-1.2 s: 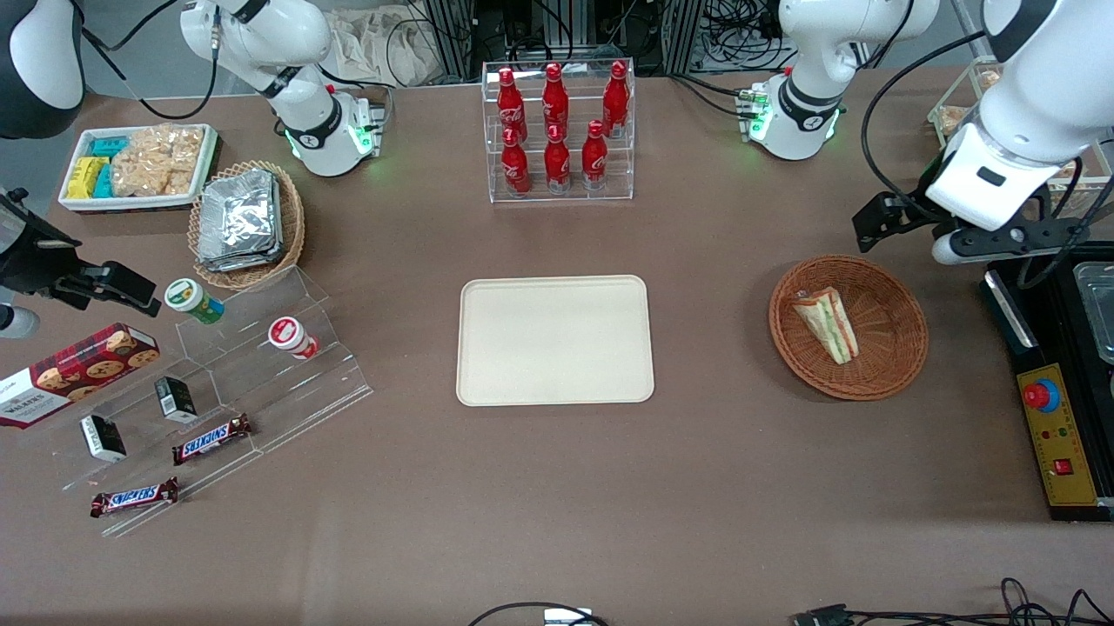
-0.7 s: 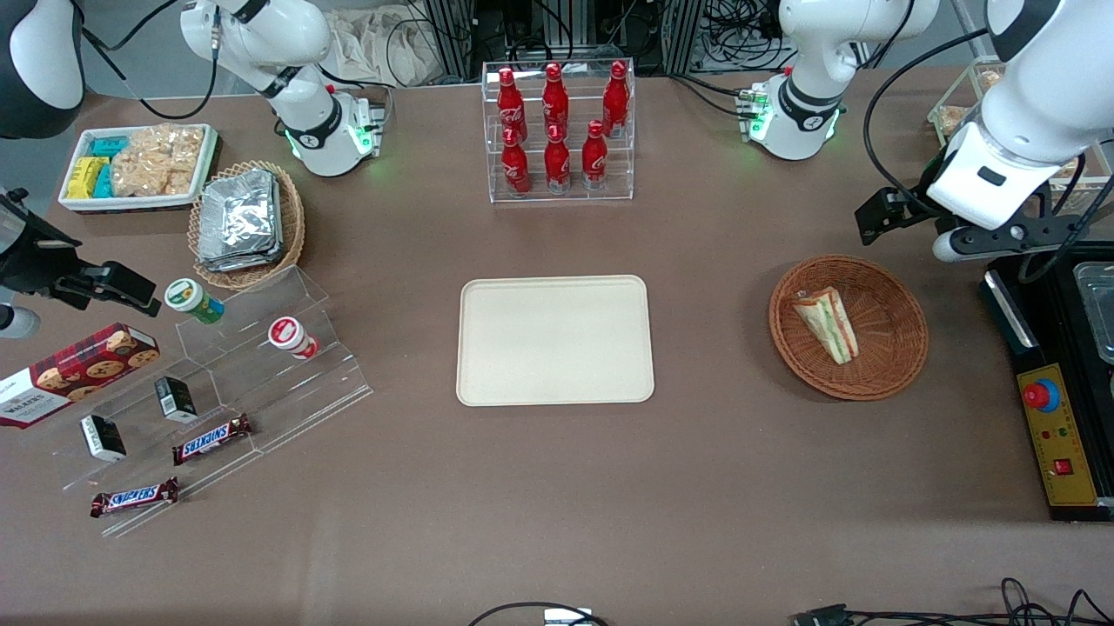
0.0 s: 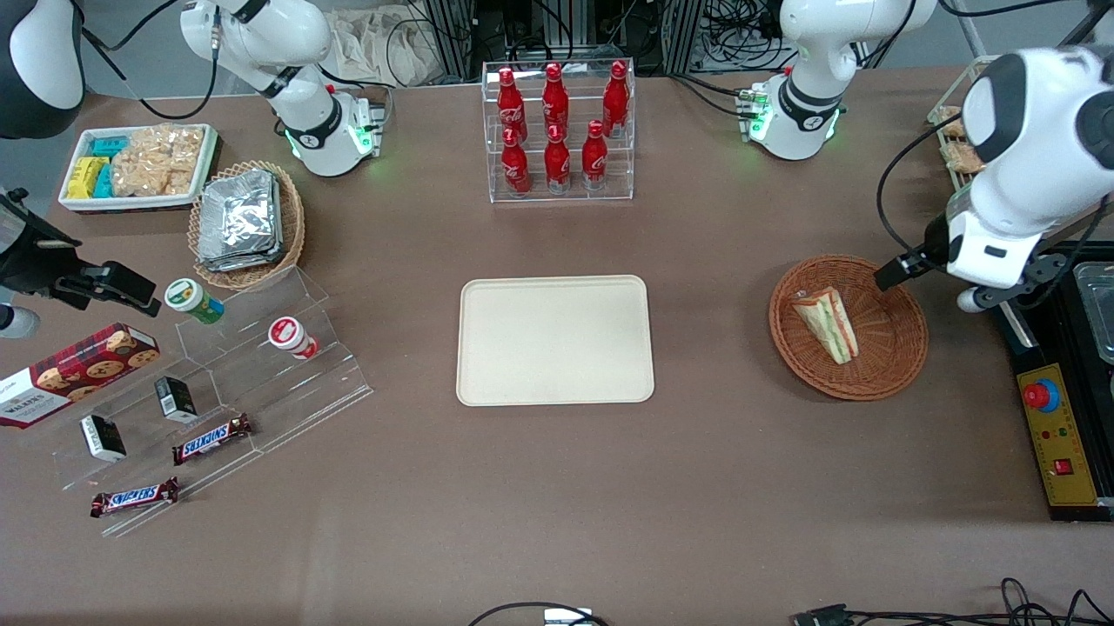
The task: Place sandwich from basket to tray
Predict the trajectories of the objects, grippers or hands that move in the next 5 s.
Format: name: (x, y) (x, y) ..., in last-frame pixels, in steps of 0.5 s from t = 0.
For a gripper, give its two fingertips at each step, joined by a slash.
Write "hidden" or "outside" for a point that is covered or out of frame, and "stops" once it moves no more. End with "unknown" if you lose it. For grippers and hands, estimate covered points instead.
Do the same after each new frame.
wrapped triangular sandwich: (827, 323) (827, 323) (827, 323) (824, 327) (808, 302) (791, 275) (774, 248) (705, 274) (645, 306) (628, 328) (625, 341)
gripper: (883, 284)/(933, 260) (838, 310)/(877, 287) (812, 330)/(847, 307) (808, 326)/(828, 314) (816, 309)/(828, 302) (853, 246)/(866, 243) (779, 210)/(796, 211) (670, 230)/(687, 229) (630, 274)/(645, 274) (621, 303)/(634, 304) (618, 326)/(630, 326)

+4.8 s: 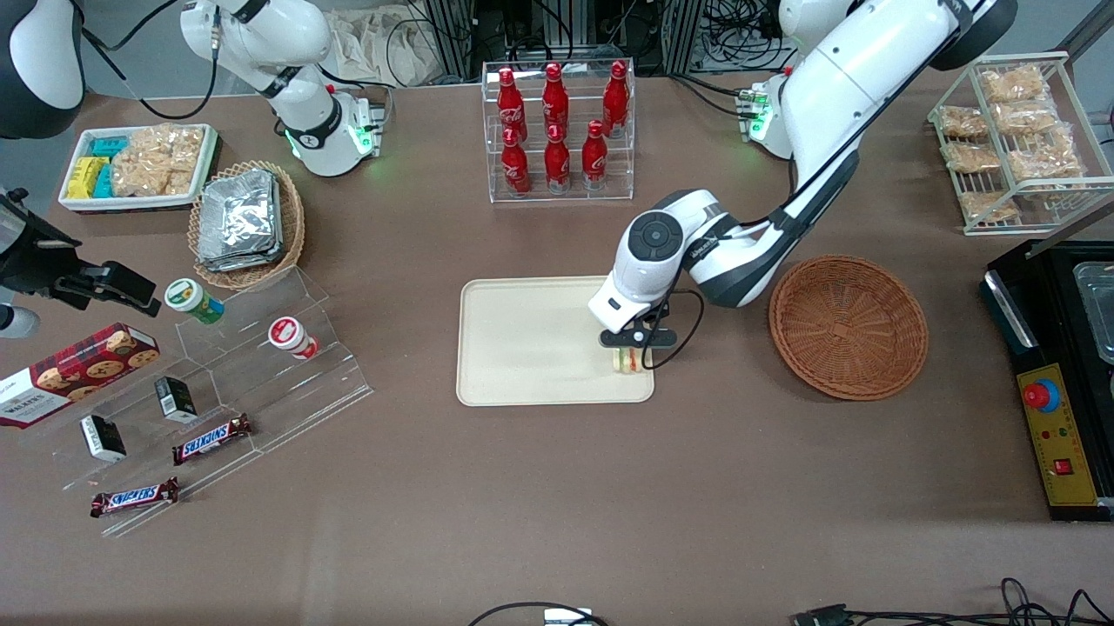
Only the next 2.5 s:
gripper: (620, 323)/(632, 323) (613, 327)/(638, 327) (608, 330)/(655, 328) (639, 300)/(698, 290) (783, 275)/(850, 265) (914, 243)/(983, 235)

